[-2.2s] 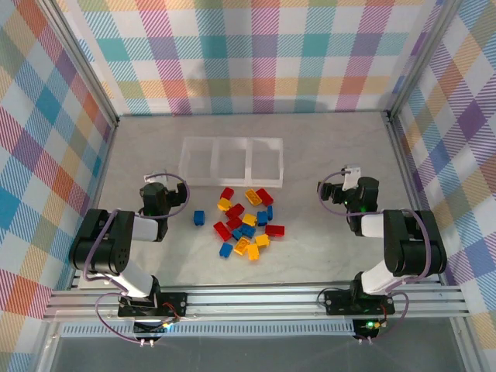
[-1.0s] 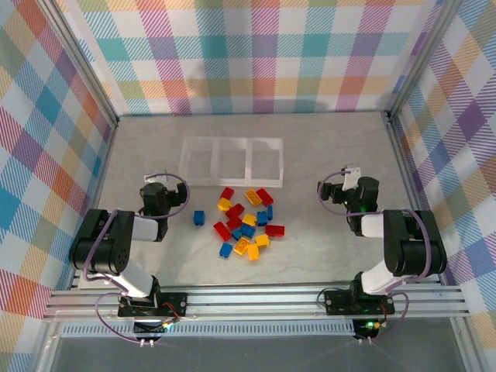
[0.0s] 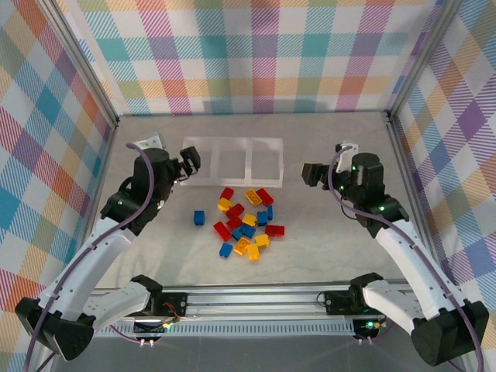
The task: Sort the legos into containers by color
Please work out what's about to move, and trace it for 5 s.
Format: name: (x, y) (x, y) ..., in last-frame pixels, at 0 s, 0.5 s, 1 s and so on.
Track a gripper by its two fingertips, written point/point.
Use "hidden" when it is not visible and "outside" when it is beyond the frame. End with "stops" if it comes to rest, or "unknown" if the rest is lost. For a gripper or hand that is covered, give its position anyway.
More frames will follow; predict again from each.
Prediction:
small blue lego brick: (199, 218) (199, 218) (199, 218) (199, 218) (200, 218) (201, 218) (201, 215) (203, 205) hidden hidden (198, 170)
robot's left gripper: (159, 161)/(189, 150) (161, 209)/(186, 200) (183, 222)/(201, 219) (194, 217)/(210, 215) (192, 217)/(208, 216) (192, 216)/(207, 216) (195, 217)/(206, 216) (200, 193)/(207, 192) (192, 158)/(199, 157) (188, 158)/(203, 155) (176, 172)/(192, 167)
robot's right gripper: (306, 165)/(332, 164) (293, 194)/(317, 196) (292, 204)/(313, 205) (294, 206)/(315, 207) (295, 207)/(317, 208) (296, 207)/(318, 208) (298, 208)/(320, 209) (297, 209)/(319, 210) (283, 219)/(304, 217) (271, 236)/(290, 230) (259, 251)/(276, 243)

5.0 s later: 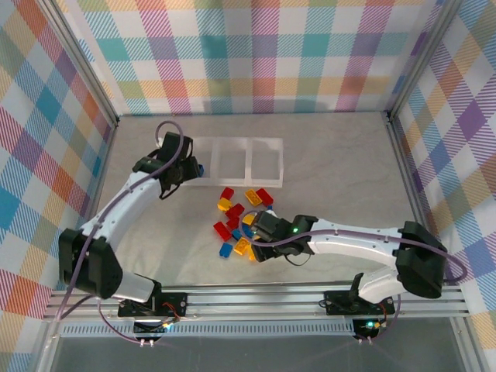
small yellow lego brick: (253, 252) hidden hidden hidden hidden hidden hidden hidden (260, 169) stops
robot's left gripper: (175, 173)/(192, 168) (178, 187)/(196, 183) (176, 187)/(195, 183) (175, 188)/(194, 184) (176, 188)/(194, 185) (174, 187)/(193, 183) (178, 192)/(197, 188) (186, 198)/(205, 196) (194, 214)/(211, 211) (209, 231)/(225, 229) (215, 228)/(229, 226)
robot's right gripper: (259, 251)/(276, 244) (241, 259)/(255, 253) (247, 257)/(261, 252) (249, 255)/(260, 252) (250, 252)/(259, 249) (252, 239)/(260, 236) (264, 187)/(272, 184) (266, 160)/(275, 158) (263, 159)/(278, 155) (279, 179)/(297, 176) (290, 186)/(308, 183)

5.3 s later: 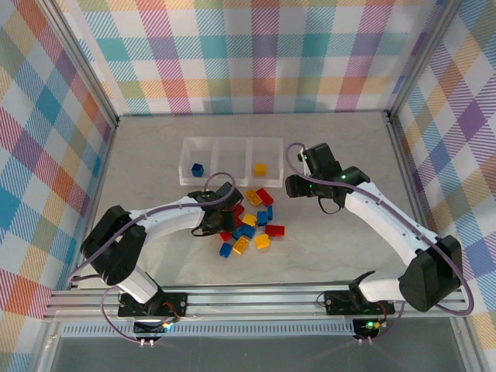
long red lego brick: (222, 231) (222, 231) (222, 231) (222, 231) (221, 230) (222, 227) hidden hidden (232, 156) (234, 158) (236, 160)
robot's left gripper: (214, 228)/(229, 226) (214, 226)/(229, 224) (214, 227)/(227, 225) (215, 228)/(227, 226) (214, 230)/(227, 228) (216, 230)/(223, 230) (215, 206)/(221, 206) (225, 162)/(231, 162) (224, 154)/(234, 154) (215, 159)/(226, 158) (190, 182)/(202, 179)
robot's right gripper: (291, 186)/(310, 183) (291, 186)/(310, 183) (291, 186)/(310, 183) (291, 186)/(311, 183) (291, 186)/(311, 183) (293, 187)/(313, 184) (295, 191)/(314, 189) (292, 200)/(311, 199) (290, 204)/(309, 202) (285, 210)/(304, 207) (263, 241)/(281, 236)

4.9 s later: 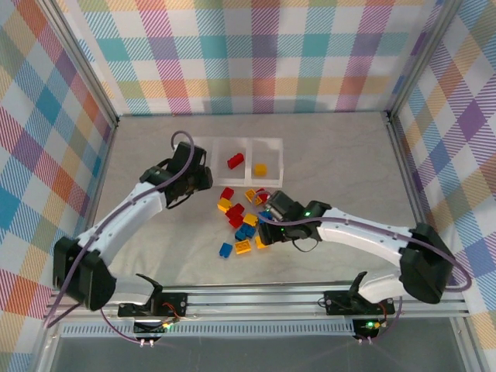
small yellow lego brick: (262, 241) hidden hidden hidden hidden hidden hidden (270, 154) stops
robot's left gripper: (194, 179)/(206, 177) (184, 183)/(196, 180) (183, 185)/(195, 182) (183, 185)/(196, 182) (184, 189)/(197, 186) (188, 206)/(200, 204) (195, 214)/(208, 213) (204, 237)/(221, 238) (214, 244)/(230, 248) (221, 248)/(235, 252) (222, 247)/(230, 250)
robot's right gripper: (265, 235)/(283, 230) (256, 244)/(274, 239) (255, 245)/(270, 241) (257, 243)/(268, 240) (261, 202)/(271, 199) (270, 152)/(280, 150) (266, 150)/(281, 148) (276, 168)/(292, 166) (282, 184)/(298, 183) stops

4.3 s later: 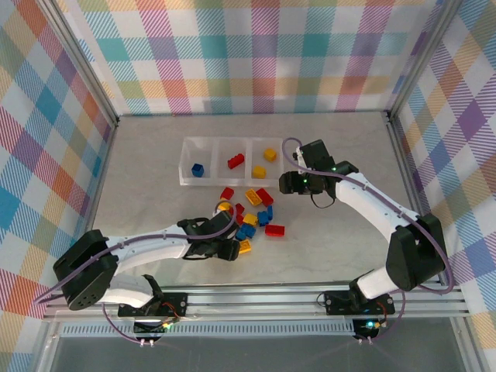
robot's left gripper: (219, 246)/(234, 251) (221, 248)/(232, 252) (223, 241)/(231, 243) (219, 183)/(227, 184) (197, 160)/(204, 159) (196, 153)/(209, 151) (190, 179)/(204, 176) (187, 193)/(202, 190) (186, 193)/(201, 190) stops
robot's right gripper: (282, 186)/(298, 186) (284, 184)/(300, 183) (286, 182)/(303, 181) (291, 189)/(308, 188) (290, 199)/(307, 197) (276, 214)/(293, 210) (270, 214)/(286, 210) (266, 229)/(284, 220) (263, 234)/(280, 224) (265, 237)/(278, 230) (270, 233)/(276, 228)

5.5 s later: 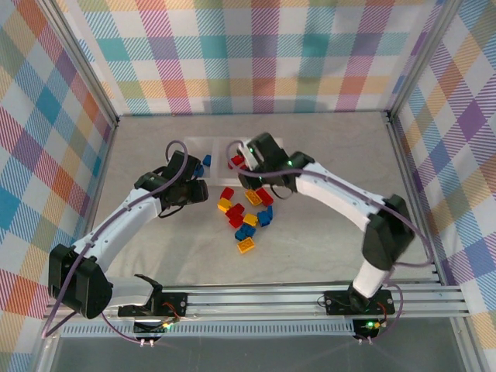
long red lego brick: (248, 172) hidden (230, 154) (230, 154) (230, 154) (230, 154) (230, 154) (230, 154) hidden hidden hidden
small yellow lego brick: (225, 205) (225, 205) (225, 205) (225, 205) (225, 205) (225, 205) (224, 204) hidden hidden hidden (266, 162)
robot's left gripper: (185, 195)/(201, 192) (180, 198)/(197, 195) (187, 201)/(204, 199) (209, 208)/(224, 207) (217, 203)/(232, 203) (220, 202)/(233, 202) (220, 202)/(231, 203) (220, 190)/(231, 191) (239, 158)/(250, 158) (255, 154)/(266, 154) (252, 155)/(267, 153)
robot's right gripper: (245, 178)/(251, 175) (230, 151)/(241, 146) (244, 165)/(257, 159) (266, 188)/(282, 184) (276, 193)/(293, 191) (279, 194)/(297, 191) (281, 194)/(299, 191) (283, 194)/(302, 191) (288, 194)/(307, 191) (295, 198)/(314, 195) (290, 204)/(310, 201)

